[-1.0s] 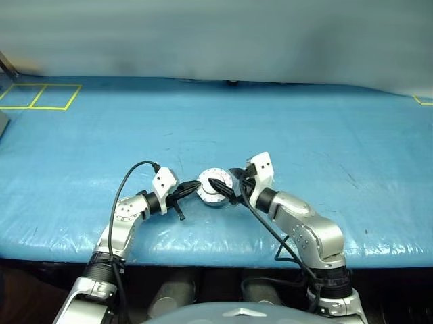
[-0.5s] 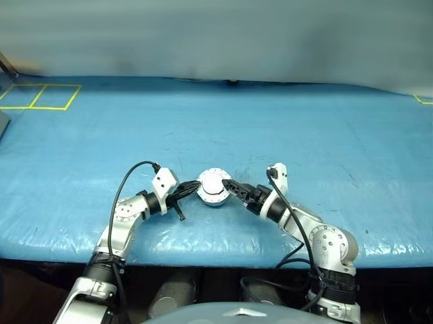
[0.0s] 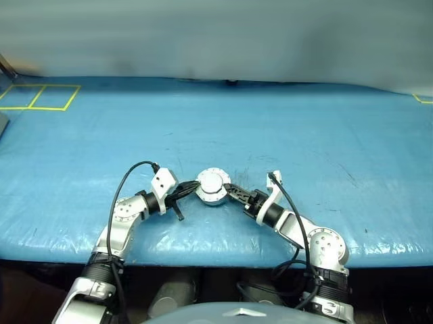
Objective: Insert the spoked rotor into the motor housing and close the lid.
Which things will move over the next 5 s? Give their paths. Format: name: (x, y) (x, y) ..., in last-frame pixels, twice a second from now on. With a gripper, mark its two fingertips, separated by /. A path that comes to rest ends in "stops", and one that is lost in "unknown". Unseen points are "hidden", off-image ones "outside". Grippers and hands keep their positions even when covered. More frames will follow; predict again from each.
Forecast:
round silver motor housing with lid: (213, 186) (212, 183) (221, 158) (210, 154) (194, 159) (186, 153) (177, 147) (170, 141) (169, 140) (151, 148) (141, 153)
left gripper: (201, 182)/(198, 184) (198, 175)/(195, 175) (198, 164)/(190, 163) (203, 158)/(193, 163) (208, 153)/(199, 165) (198, 146)/(191, 159) (187, 140)/(183, 152) (178, 133)/(176, 144) (175, 129)/(173, 140) (156, 133)/(156, 145) (146, 138)/(146, 149)
right gripper: (223, 184)/(227, 192) (224, 181)/(228, 189) (235, 159)/(237, 169) (225, 154)/(228, 164) (211, 159)/(214, 167) (216, 154)/(220, 163) (222, 149)/(225, 159) (226, 149)/(229, 158) (227, 151)/(229, 158) (224, 151)/(227, 157) (221, 151)/(223, 158)

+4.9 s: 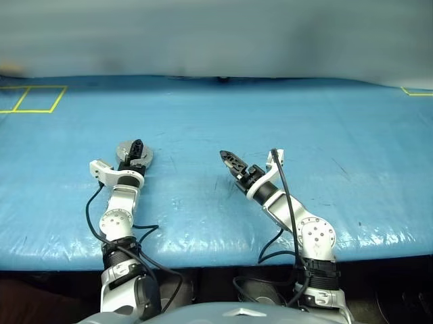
round silver motor housing with lid: (135, 155) (166, 142) (177, 138) (174, 140) (169, 143) (166, 148) stops
left gripper: (139, 139)/(140, 151) (173, 132)/(171, 142) (185, 130)/(182, 140) (181, 132)/(179, 142) (175, 130)/(173, 142) (164, 138)/(162, 152) (161, 144)/(158, 159) (186, 145)/(170, 145) (203, 165)/(184, 152) (208, 176)/(190, 157) (208, 177)/(190, 157)
right gripper: (221, 151)/(223, 158) (221, 151)/(223, 158) (223, 153)/(225, 159) (221, 155)/(224, 161) (222, 155)/(224, 162) (220, 156)/(223, 164) (220, 157)/(223, 164) (232, 154)/(246, 156) (244, 162)/(265, 155) (248, 167)/(271, 156) (250, 166)/(273, 155)

